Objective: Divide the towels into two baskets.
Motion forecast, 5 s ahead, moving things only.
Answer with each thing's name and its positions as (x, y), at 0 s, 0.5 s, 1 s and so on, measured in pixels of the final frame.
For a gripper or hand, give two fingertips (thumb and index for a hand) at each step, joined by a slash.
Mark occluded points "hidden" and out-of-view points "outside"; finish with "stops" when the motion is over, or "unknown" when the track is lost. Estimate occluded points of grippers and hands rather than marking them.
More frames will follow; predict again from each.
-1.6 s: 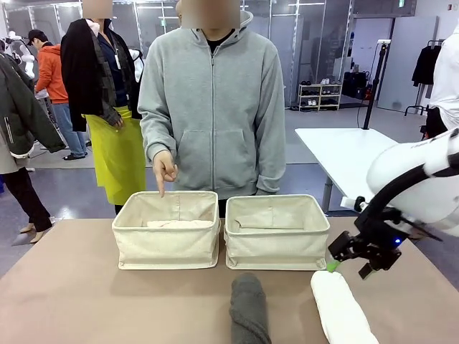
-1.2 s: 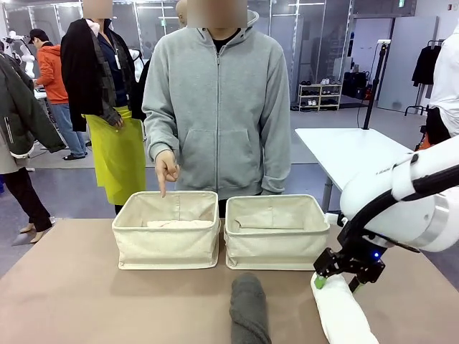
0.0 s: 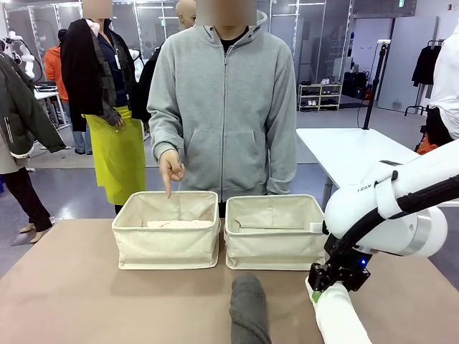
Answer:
rolled white towel: (339, 318) (357, 303) (372, 290) (372, 291) (335, 259) (264, 211) (204, 185) (174, 193) (167, 203) (165, 214) (164, 214)
robot's right gripper: (332, 301)/(317, 300) (341, 273)/(327, 274) (350, 256)/(335, 259) (351, 258)/(336, 261) (324, 239)/(312, 245) (231, 181)/(224, 192) (170, 176)/(166, 188) (153, 181)/(153, 193) (152, 194)/(152, 208) (151, 194)/(151, 217) (151, 187)/(151, 216)

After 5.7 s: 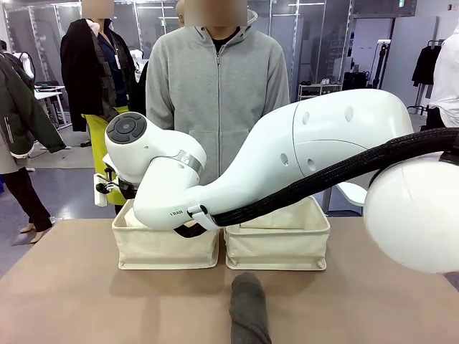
robot's right gripper: (152, 188)/(152, 216) (152, 187)/(152, 216) (153, 185)/(153, 214) (177, 175)/(172, 206) (235, 193)/(219, 221) (278, 216)/(257, 227) (339, 210)/(324, 203) (404, 209)/(392, 189) outside outside outside

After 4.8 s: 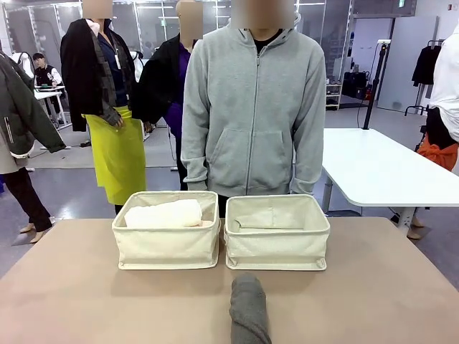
person's hand: outside (232, 174)/(234, 188) (254, 179)/(251, 198) (252, 178)/(248, 199) (245, 176)/(242, 196) (242, 176)/(240, 196) (240, 176)/(240, 196) (240, 176)/(240, 196) (242, 176)/(240, 196) (242, 178)/(240, 197) (242, 181)/(239, 201)
robot's right gripper: outside outside outside outside outside (380, 258)/(361, 246) (318, 276)/(288, 271) (296, 299)/(262, 294) (296, 299)/(261, 294) (294, 299)/(258, 296) (278, 309)/(240, 306)

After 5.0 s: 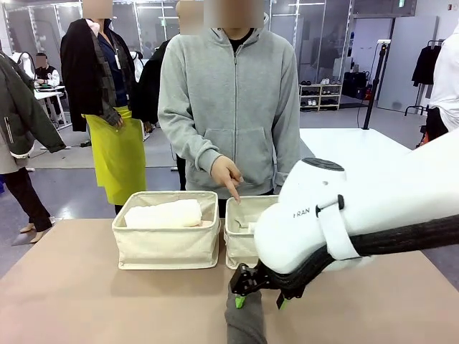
rolled dark gray towel: (245, 317) (237, 318) (229, 318) (227, 319) (237, 309) (249, 296) (262, 282) (267, 273) (273, 247) (279, 215) (279, 201)
robot's right gripper: (278, 309)/(240, 306) (262, 312)/(224, 307) (247, 321)/(212, 318) (233, 325)/(214, 323) (228, 322)/(223, 322) (249, 293)/(233, 295) (261, 276)/(248, 284) (261, 271)/(251, 284) (264, 260)/(257, 273) (277, 202)/(276, 215) (268, 199)/(270, 209)

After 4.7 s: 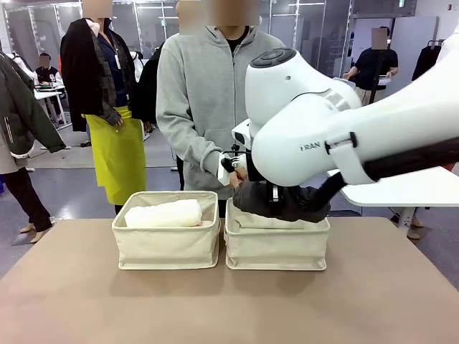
rolled dark gray towel: (281, 201) (278, 201) (277, 213) (273, 227) (270, 234) stops
person's hand: (245, 178)/(243, 199) (240, 178)/(237, 195) (210, 186)/(206, 201) outside outside outside outside outside outside outside outside
robot's right gripper: (274, 199)/(274, 211) (271, 200)/(272, 209) (271, 207)/(273, 224) (270, 203)/(273, 220) (271, 203)/(273, 220) (271, 203)/(273, 220) (271, 202)/(273, 219) (294, 189)/(294, 202) (342, 215)/(344, 219) (414, 245)/(428, 234) outside

